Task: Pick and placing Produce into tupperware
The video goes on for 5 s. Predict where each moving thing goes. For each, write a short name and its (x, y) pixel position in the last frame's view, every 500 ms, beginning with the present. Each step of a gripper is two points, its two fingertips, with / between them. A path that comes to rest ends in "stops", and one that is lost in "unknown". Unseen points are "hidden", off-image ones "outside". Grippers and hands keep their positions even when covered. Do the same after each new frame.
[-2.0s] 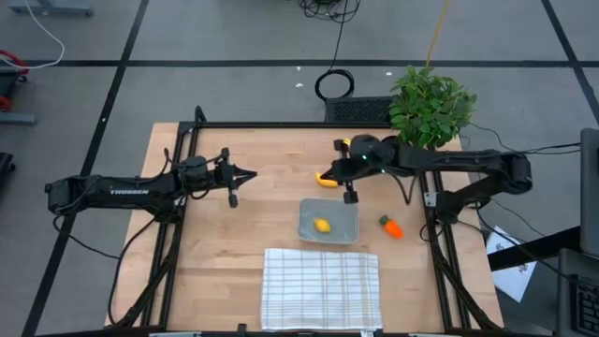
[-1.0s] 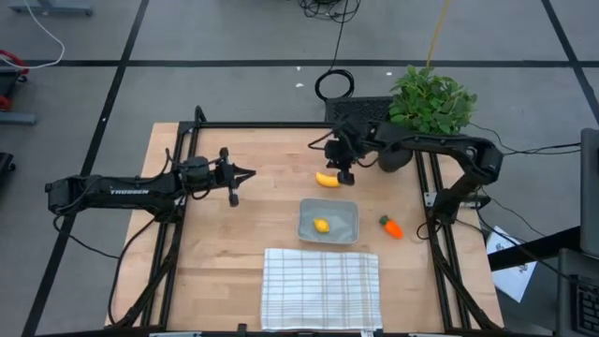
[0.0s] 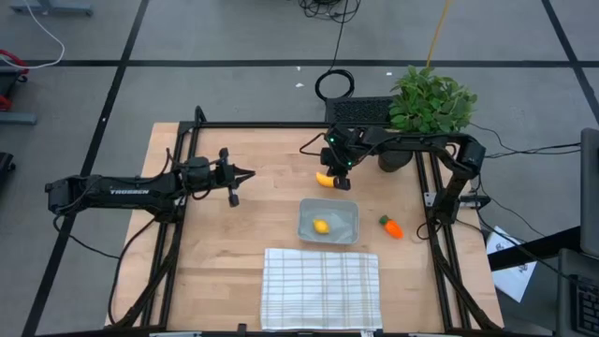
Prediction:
yellow banana: (328, 181) (328, 181) (328, 181) (328, 181) (328, 181) (328, 181) (326, 179) (321, 176) (315, 172) (309, 172) (316, 183)
robot's right gripper: (326, 176)/(326, 176) (326, 181)/(327, 171) (327, 182)/(327, 171) (325, 182)/(325, 171) (326, 185)/(326, 174) (328, 188)/(328, 177) (326, 184)/(326, 178) (323, 181)/(323, 174) (318, 173)/(317, 166) (314, 177)/(312, 169) (323, 188)/(320, 180)

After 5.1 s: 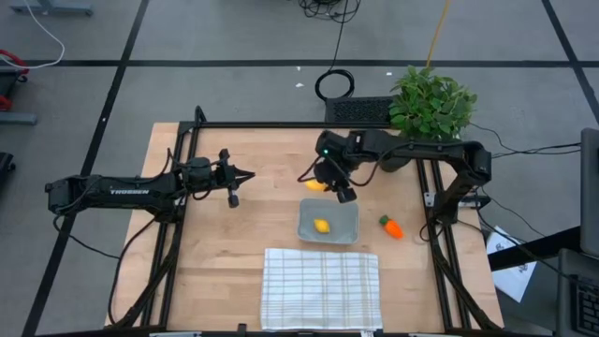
yellow banana: (317, 184) (326, 204) (329, 209) (329, 218) (331, 224) (332, 229) stops
robot's right gripper: (324, 191)/(321, 183) (333, 206)/(329, 199) (337, 212)/(332, 205) (337, 220)/(332, 213) (340, 225)/(335, 218) (338, 234)/(333, 227) (337, 231)/(333, 224) (340, 234)/(335, 227) stops

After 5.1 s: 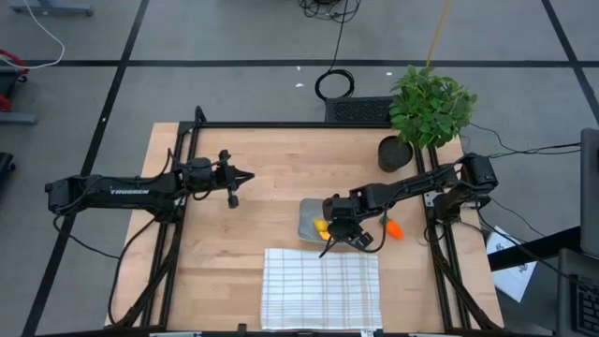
robot's right gripper: (339, 236)/(334, 230) (338, 236)/(333, 230) (339, 237)/(333, 230) (338, 235)/(332, 227) (338, 235)/(332, 227) (339, 235)/(334, 227) (339, 234)/(331, 222) (335, 227)/(330, 219) (333, 223)/(333, 223) (332, 214)/(332, 214) (332, 213)/(332, 213)

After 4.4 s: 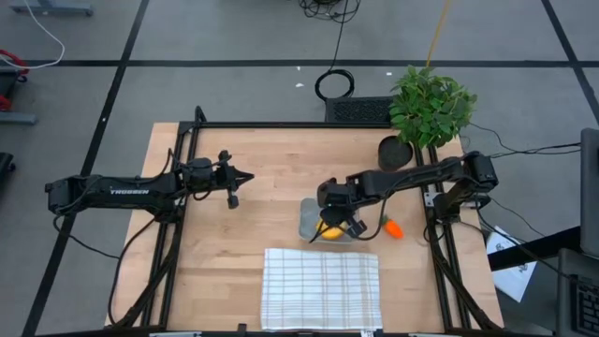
robot's left gripper: (254, 175)/(255, 177) (254, 175)/(255, 177) (254, 175)/(255, 177) (254, 175)/(255, 177) (254, 175)/(255, 177) (254, 175)/(255, 177) (255, 174)/(255, 175) (245, 175)/(245, 176) (236, 187)/(236, 187) stops
robot's right gripper: (331, 216)/(331, 216) (332, 213)/(332, 213) (330, 208)/(330, 208) (332, 200)/(332, 200) (342, 197)/(342, 197) (348, 195)/(348, 195) (359, 191)/(359, 191) (366, 190)/(366, 190) (367, 190)/(367, 190) (367, 193)/(367, 193) (373, 200)/(373, 200)

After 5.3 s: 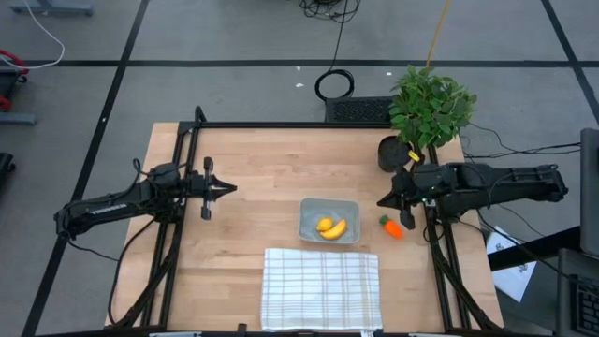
robot's right gripper: (377, 204)/(377, 204) (396, 206)/(396, 206) (398, 212)/(398, 212) (404, 212)/(404, 212) (406, 213)/(406, 213) (407, 211)/(407, 211) (404, 212)/(405, 211) (404, 213)/(405, 210) (401, 215)/(408, 205) (397, 220)/(403, 209) (391, 228)/(397, 218)

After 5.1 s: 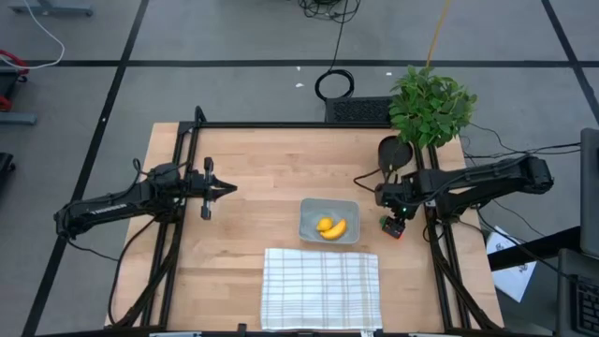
orange toy carrot: (391, 227) (391, 227) (392, 227) (392, 227) (391, 227) (390, 222) (391, 214) (394, 202) (387, 207) (370, 200) (351, 194)
robot's right gripper: (391, 229)/(397, 220) (388, 232)/(394, 222) (389, 235)/(394, 226) (390, 234)/(394, 227) (387, 233)/(390, 227) (388, 229)/(391, 222) (391, 221)/(393, 214) (393, 210)/(396, 202) (389, 213)/(391, 205) (371, 206)/(371, 198) (350, 197)/(349, 189)

